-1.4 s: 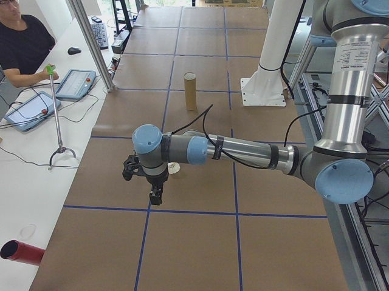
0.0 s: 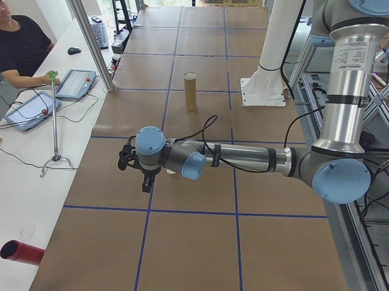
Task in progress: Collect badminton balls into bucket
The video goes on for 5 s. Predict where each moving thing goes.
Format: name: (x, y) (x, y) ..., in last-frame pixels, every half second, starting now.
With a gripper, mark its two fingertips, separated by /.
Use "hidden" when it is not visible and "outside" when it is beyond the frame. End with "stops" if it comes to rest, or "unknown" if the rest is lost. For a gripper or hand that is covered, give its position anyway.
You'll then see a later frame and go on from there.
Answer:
white shuttlecock: (173, 168) hidden hidden hidden hidden (173, 167) (175, 162) hidden hidden hidden (173, 74)
black robot gripper: (146, 192)/(148, 189) (155, 188)/(158, 185) (164, 184)/(167, 180) (172, 179)/(176, 176) (173, 175)/(176, 172) (174, 171)/(177, 167) (177, 167)/(179, 164) (178, 139)/(179, 136) (178, 111)/(180, 109) (176, 88)/(178, 86) (174, 75)/(177, 74)

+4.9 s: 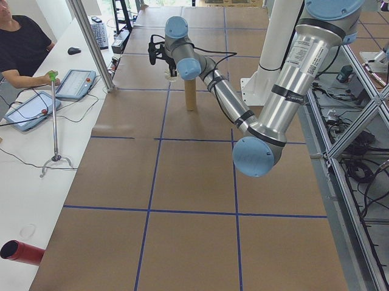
white shuttlecock: (171, 75) (177, 71) (184, 67) (189, 64) (189, 67) (189, 70) (189, 73) stops
black robot gripper: (173, 76)/(175, 75) (178, 72)/(180, 71) (184, 68)/(186, 67) (188, 64)/(190, 64) (188, 66)/(190, 66) (188, 68)/(190, 67) (188, 68)/(190, 67) (188, 65)/(190, 64) (179, 81)/(180, 79) (161, 112)/(163, 108) (144, 143)/(146, 137)

